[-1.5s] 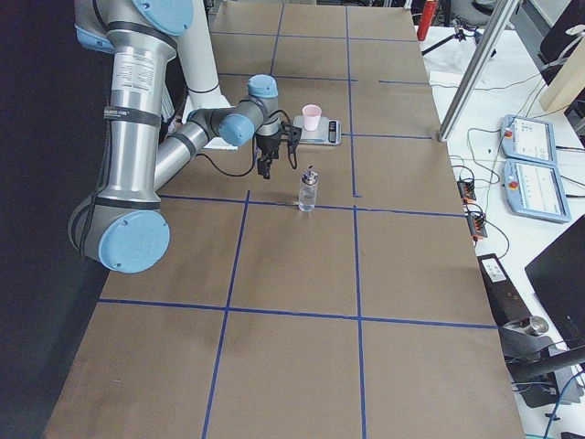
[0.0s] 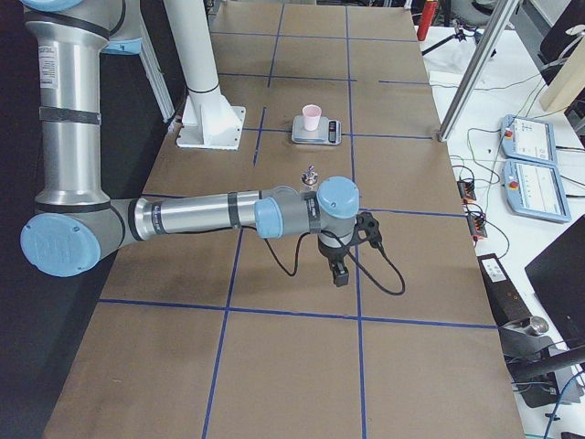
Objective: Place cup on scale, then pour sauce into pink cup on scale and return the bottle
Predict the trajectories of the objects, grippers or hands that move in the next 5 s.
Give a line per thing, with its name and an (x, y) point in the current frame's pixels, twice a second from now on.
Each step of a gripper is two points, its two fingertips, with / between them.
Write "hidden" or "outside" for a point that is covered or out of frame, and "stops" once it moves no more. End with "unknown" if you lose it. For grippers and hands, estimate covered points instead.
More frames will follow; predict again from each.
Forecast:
robot's left gripper: outside/(341, 0) outside/(339, 1) outside/(336, 0) outside outside outside outside stops
robot's right gripper: (327, 249)/(337, 278) (320, 280)/(331, 311) (318, 288)/(326, 320) (320, 279)/(327, 310) stops

